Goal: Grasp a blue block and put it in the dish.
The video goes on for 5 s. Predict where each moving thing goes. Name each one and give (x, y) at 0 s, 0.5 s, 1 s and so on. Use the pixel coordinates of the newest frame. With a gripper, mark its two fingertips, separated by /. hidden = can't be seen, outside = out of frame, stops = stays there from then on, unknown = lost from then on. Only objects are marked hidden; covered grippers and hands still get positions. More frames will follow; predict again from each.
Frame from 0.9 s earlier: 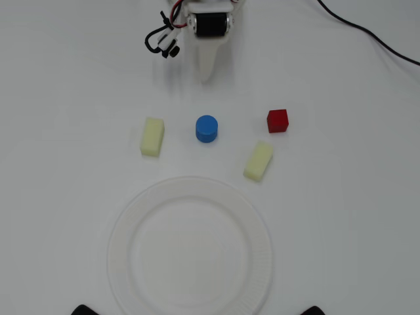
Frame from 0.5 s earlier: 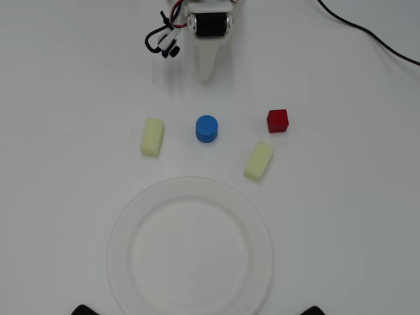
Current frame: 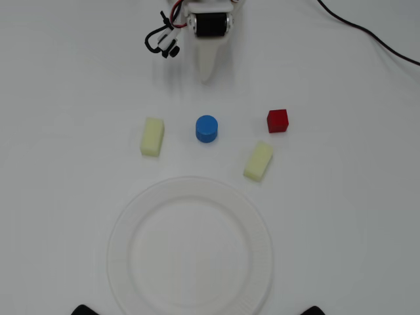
blue cylindrical block: (207, 129) (207, 129) (207, 129) (207, 129) (207, 129) (207, 129) (206, 129) (206, 130) (190, 138) (183, 186) (188, 234)
white robot gripper: (205, 81)/(205, 78) (205, 82)/(205, 79) (200, 80)/(201, 77) (220, 71)/(219, 68) (221, 110)/(217, 89) (222, 148)/(214, 110) (217, 147)/(211, 115) (211, 147)/(208, 121) (190, 154)/(192, 129) (184, 203)/(186, 178) (190, 249)/(188, 224)

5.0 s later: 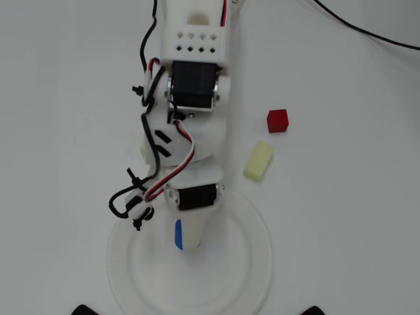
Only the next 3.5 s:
blue cylindrical block: (188, 234) (184, 249) (188, 229) (192, 230) stops
white robot gripper: (190, 249)/(188, 224) (188, 264)/(186, 240) (190, 246)/(189, 221) (200, 262)/(194, 219) (220, 196)/(211, 136) (199, 96)/(201, 53) (196, 99)/(198, 59) (192, 101)/(195, 66)

